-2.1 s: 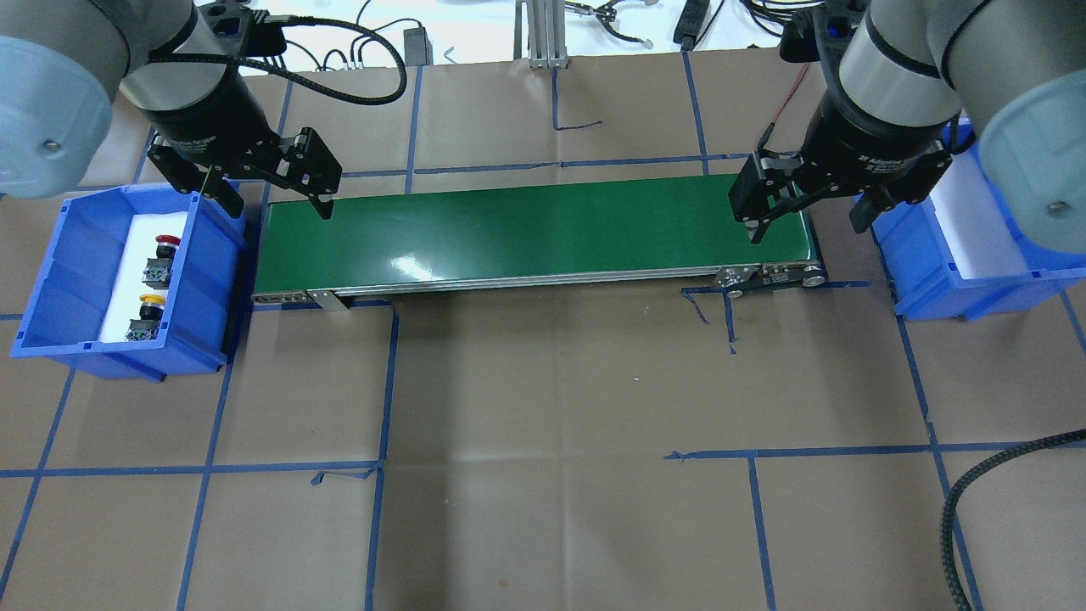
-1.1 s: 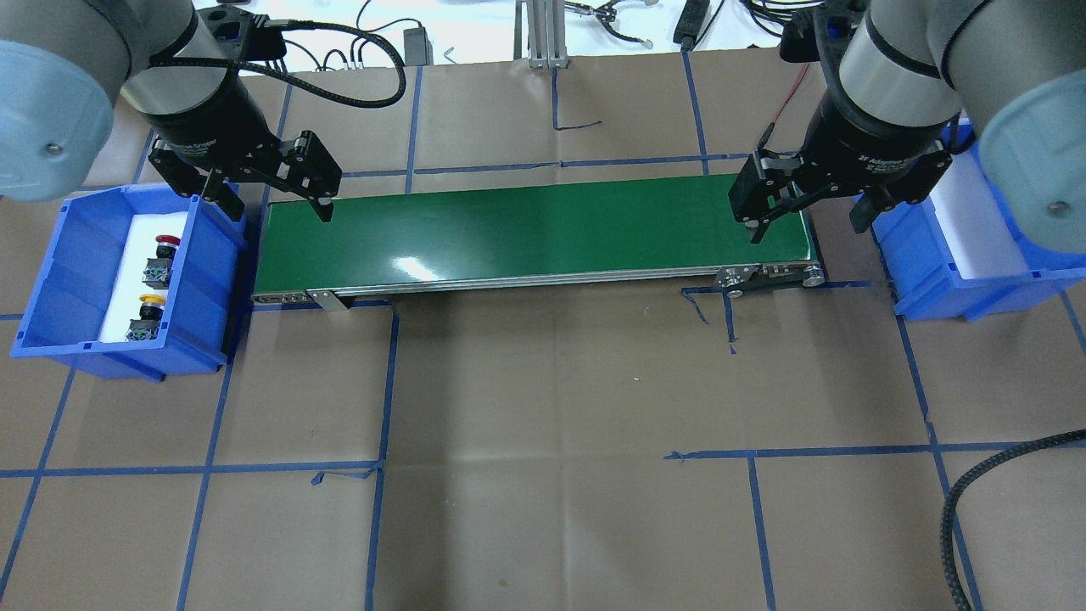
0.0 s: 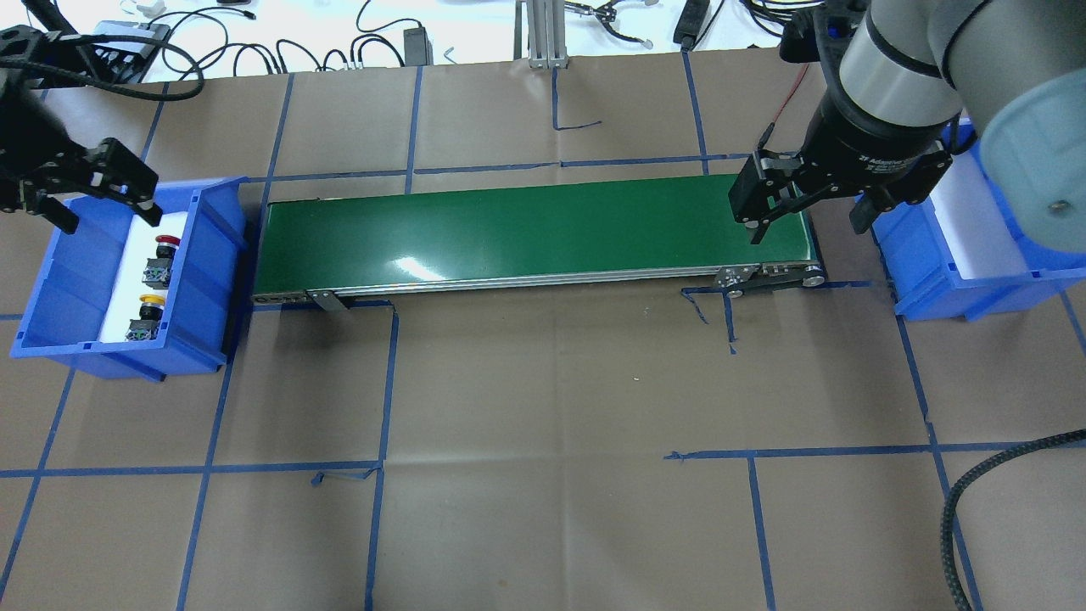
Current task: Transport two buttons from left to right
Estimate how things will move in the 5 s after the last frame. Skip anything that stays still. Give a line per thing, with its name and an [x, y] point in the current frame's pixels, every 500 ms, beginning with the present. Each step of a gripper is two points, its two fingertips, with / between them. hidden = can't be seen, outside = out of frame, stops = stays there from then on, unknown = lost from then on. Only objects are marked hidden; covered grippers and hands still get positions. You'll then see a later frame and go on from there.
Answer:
yellow-capped push button: [146, 317] [146, 317] [146, 317] [146, 317] [146, 317] [146, 317] [146, 317] [136, 311] [109, 294] [83, 251] [130, 203]
robot's left gripper: [81, 228]/[159, 221] outside/[65, 264] [15, 294]/[81, 290] [68, 302]/[128, 300] [95, 308]/[153, 307] [117, 322]/[172, 321] [125, 327]/[176, 326] [140, 330]/[166, 329] [108, 304]/[134, 304] [60, 259]/[88, 259] [115, 205]/[145, 203]

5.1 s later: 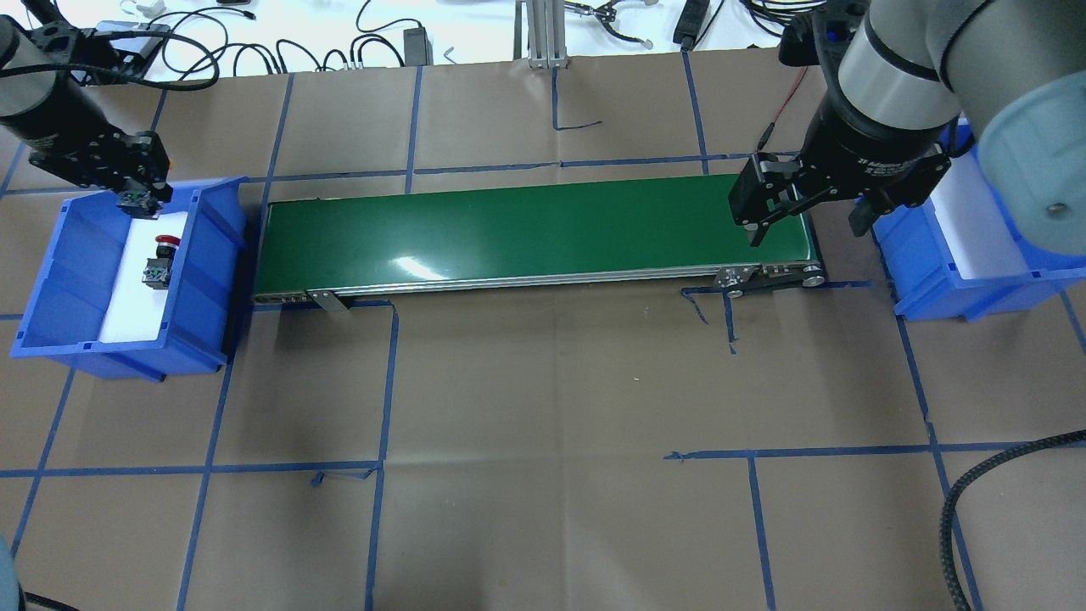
yellow-capped push button: [141, 192] [231, 199] [308, 210] [331, 232] [341, 241] [353, 243] [370, 240] [386, 239] [401, 237] [416, 236] [431, 235]
robot's left gripper: [139, 199]/[169, 196] [245, 199]/[275, 195] [306, 219]/[334, 215] [325, 241]/[351, 237] [334, 246]/[360, 242] [312, 228]/[366, 220] [282, 193]/[347, 183] [240, 186]/[312, 176] [159, 185]/[232, 177] [72, 209]/[141, 204] [66, 226]/[130, 224]

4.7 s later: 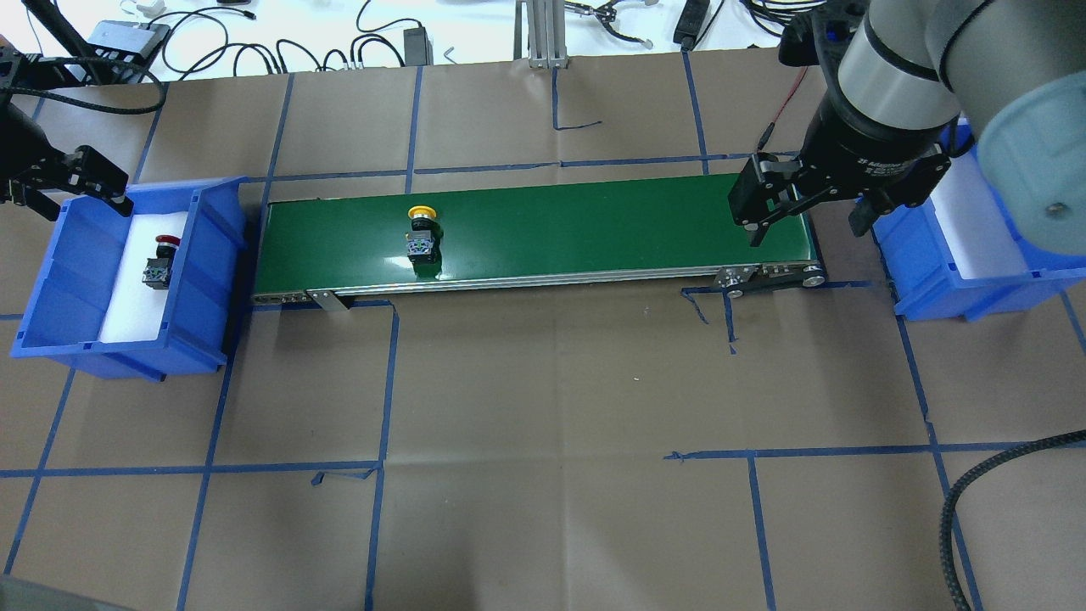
yellow-capped push button: [421, 236] [436, 235] [451, 234] [465, 233] [479, 232] [493, 231] [507, 230] [521, 229] [537, 228] [553, 227] [568, 226]
red-capped push button: [161, 261] [161, 261] [161, 261] [159, 260] [157, 259] [149, 252] [114, 222] [87, 193] [157, 183] [227, 173] [261, 200]
robot's left gripper: [60, 215]/[128, 211] [76, 231]/[137, 229] [103, 249]/[160, 248] [129, 266]/[183, 265] [136, 266]/[187, 266] [146, 258]/[171, 258] [95, 228]/[123, 228] [78, 199]/[107, 198] [148, 179]/[177, 178] [221, 179]/[252, 178] [256, 208]/[285, 208]

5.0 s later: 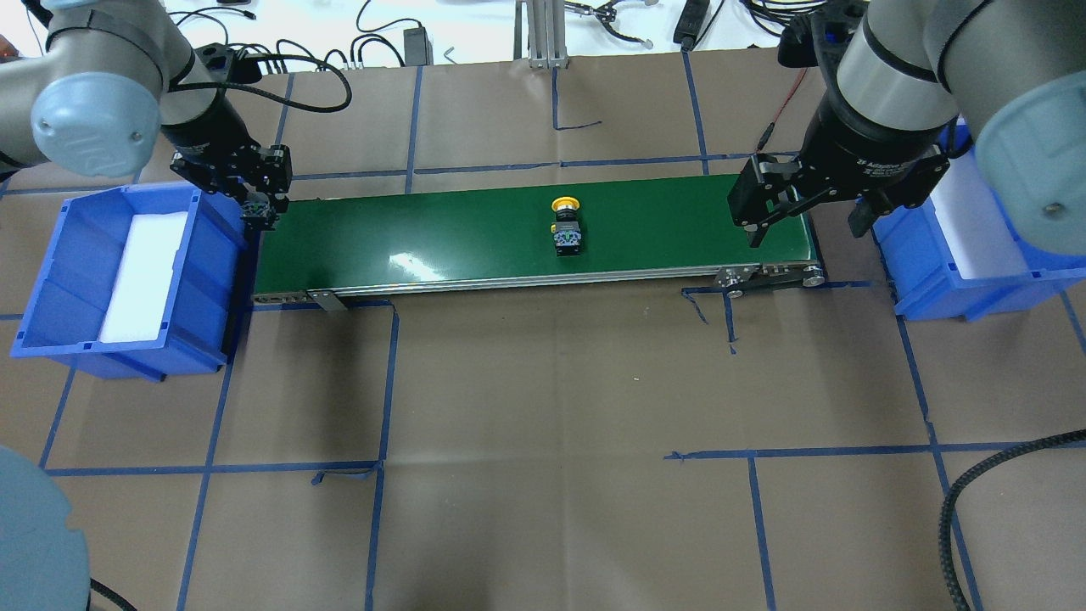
yellow-capped push button: [567, 226] [582, 226] [598, 225] [613, 224] [628, 223] [643, 221] [657, 221] [673, 220] [688, 219] [702, 217] [719, 216]
red-capped push button: [260, 199] [282, 220] [295, 228] [306, 233] [317, 238] [332, 238] [346, 237] [360, 235] [374, 234] [390, 234] [407, 233]
robot's left gripper: [255, 207]/[283, 206] [277, 225]/[304, 224] [285, 232]/[312, 231] [286, 239]/[316, 237] [258, 215]/[317, 211] [235, 205]/[301, 200] [251, 199]/[326, 191] [261, 204]/[342, 196] stops
robot's right gripper: [754, 238]/[849, 229] [754, 238]/[849, 230] [755, 243]/[848, 235] [757, 243]/[851, 235] [755, 236]/[847, 228] [735, 221]/[818, 214] [723, 213]/[801, 210] [717, 182]/[788, 183] [697, 173]/[762, 178] [688, 194]/[750, 198] [687, 215]/[748, 219]

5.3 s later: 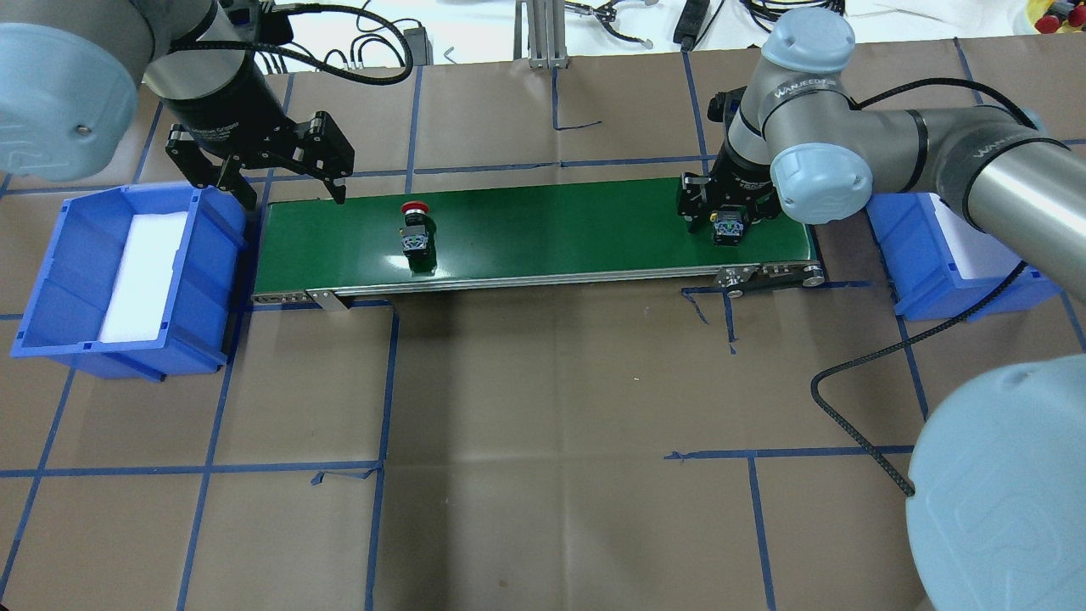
yellow-capped push button: [728, 216] [754, 192] [841, 153] [995, 136] [989, 185] [968, 217] [964, 242] stops
red-capped push button: [416, 233] [433, 230] [450, 229] [467, 229] [483, 227] [499, 226] [516, 224] [534, 223] [551, 222] [568, 221] [585, 221]
robot's right gripper: [690, 224]/[745, 227] [720, 213]/[749, 213] [823, 155]/[856, 154] [975, 149]/[1007, 143] [977, 202]/[1003, 195] [956, 231]/[979, 225] [948, 259]/[971, 252] [951, 264]/[974, 258] [958, 243]/[1001, 232] [1002, 181]/[1069, 167] [988, 143]/[1067, 133]

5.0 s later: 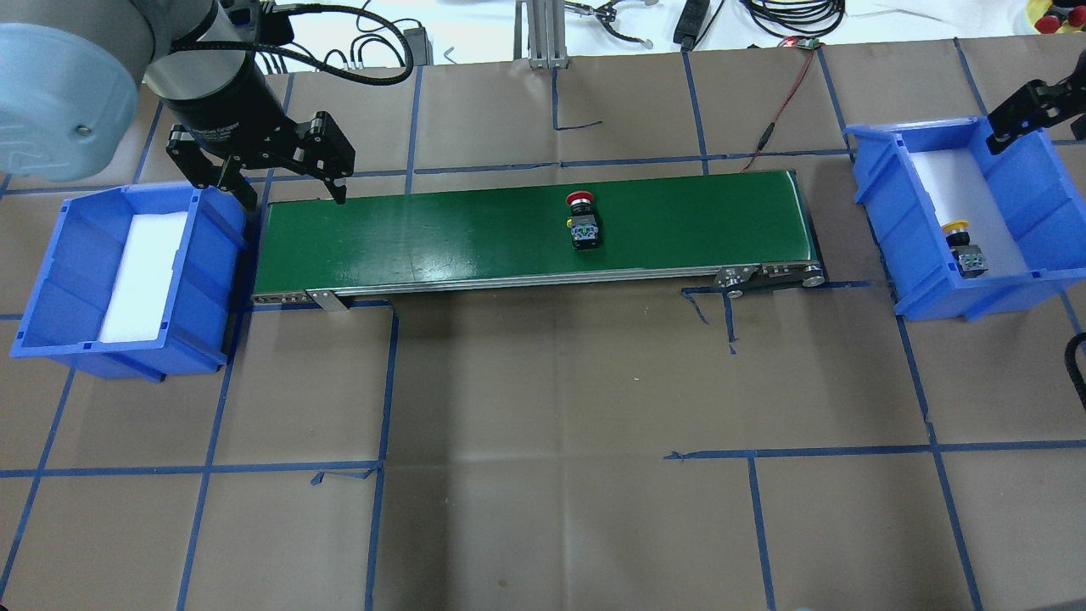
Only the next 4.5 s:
red-capped push button: [584, 221] [600, 220] [616, 219] [631, 217] [646, 215] [663, 215] [680, 214] [697, 214] [719, 212] [741, 202]
robot's right gripper: [995, 145]/[1073, 133] [908, 148]/[987, 150] [849, 154]/[927, 158] [774, 161]/[851, 164] [698, 175]/[768, 185] [680, 178]/[745, 188] [674, 189]/[734, 198] [675, 208]/[733, 217] [684, 229]/[737, 235] [723, 221]/[751, 221]

